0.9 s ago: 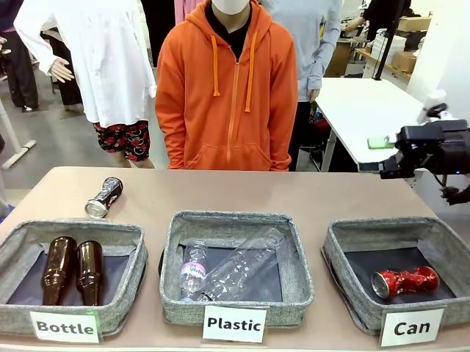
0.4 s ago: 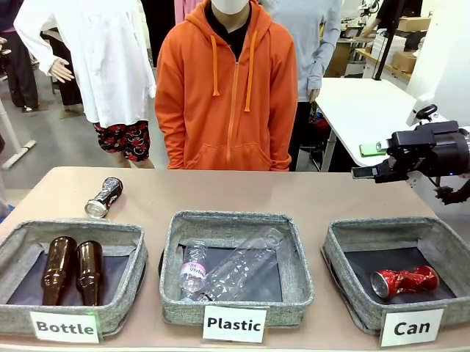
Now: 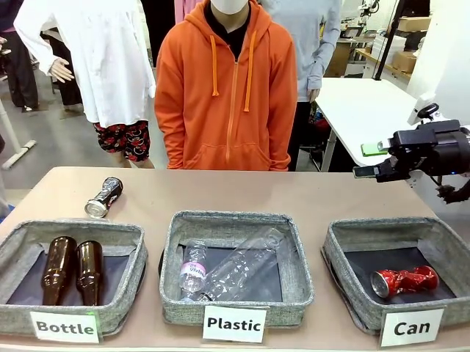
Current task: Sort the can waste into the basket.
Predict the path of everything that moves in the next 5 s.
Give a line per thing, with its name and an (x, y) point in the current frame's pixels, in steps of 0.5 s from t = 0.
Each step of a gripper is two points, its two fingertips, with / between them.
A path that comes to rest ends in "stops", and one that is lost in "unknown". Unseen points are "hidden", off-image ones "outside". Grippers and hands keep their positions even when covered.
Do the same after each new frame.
crushed black can: (104, 197) (104, 197) (104, 197) (104, 197) (104, 197) (104, 197) (104, 197) (104, 197) (104, 192) (99, 185) (67, 199)
robot's left gripper: outside outside (83, 178)/(64, 205) (104, 164)/(77, 172) (109, 168)/(82, 177) (122, 188)/(92, 193) (121, 200)/(96, 200) (111, 201)/(106, 201) (114, 200)/(101, 200) (115, 176)/(106, 177) (83, 199)/(74, 198)

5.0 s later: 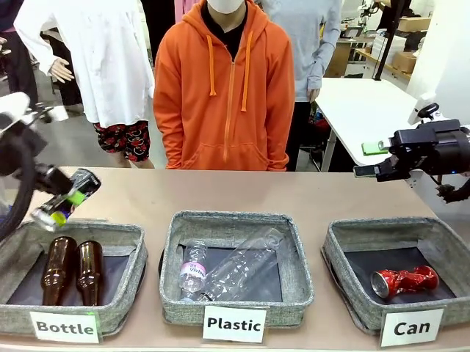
crushed black can: (67, 199) (72, 197) (147, 166) (308, 160) (375, 188) (427, 210) (410, 243) (399, 263) stops
crushed red can: (405, 282) (405, 282) (405, 282) (405, 282) (405, 282) (405, 282) (401, 288) stops
robot's left gripper: (83, 199)/(74, 198) (85, 200)/(76, 198) (164, 173)/(157, 168) (322, 167)/(311, 159) (433, 212)/(420, 199) (442, 225)/(423, 207) (443, 224)/(415, 199) (380, 219)/(353, 200) (241, 178)/(217, 175) (127, 158)/(115, 180) (115, 157)/(107, 181)
robot's right gripper: (353, 173)/(361, 149) (353, 173)/(361, 150) (386, 175)/(390, 151) outside outside outside outside outside (397, 162)/(396, 136) (325, 176)/(327, 144) (324, 173)/(327, 140)

